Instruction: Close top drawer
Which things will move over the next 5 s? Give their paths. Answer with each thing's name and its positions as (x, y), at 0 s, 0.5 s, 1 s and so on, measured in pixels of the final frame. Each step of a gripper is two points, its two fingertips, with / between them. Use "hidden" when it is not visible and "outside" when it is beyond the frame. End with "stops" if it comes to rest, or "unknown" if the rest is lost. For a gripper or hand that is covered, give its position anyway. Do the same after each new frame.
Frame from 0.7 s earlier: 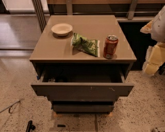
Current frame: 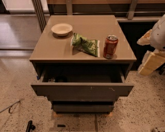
dark grey drawer: (82, 82) (82, 82) (82, 82) (82, 82) (82, 82) (82, 82) (82, 82) (82, 82) (82, 80) (82, 77) (82, 75)
robot gripper with yellow fingers: (137, 43)/(140, 74) (125, 68)/(126, 78) (120, 76)/(121, 80) (119, 78)/(120, 81) (114, 84)/(114, 87) (107, 91)/(107, 94) (105, 94)/(105, 96) (104, 91)/(104, 94) (104, 87)/(104, 89) (104, 83)/(104, 85) (104, 80)/(104, 82)

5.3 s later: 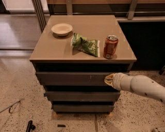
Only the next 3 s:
robot gripper with yellow fingers: (105, 79)/(105, 81) (105, 79)/(105, 81) (104, 78)/(104, 80) (103, 79)/(103, 81) (102, 85)/(102, 88) (102, 83)/(103, 92) (102, 78)/(107, 103)

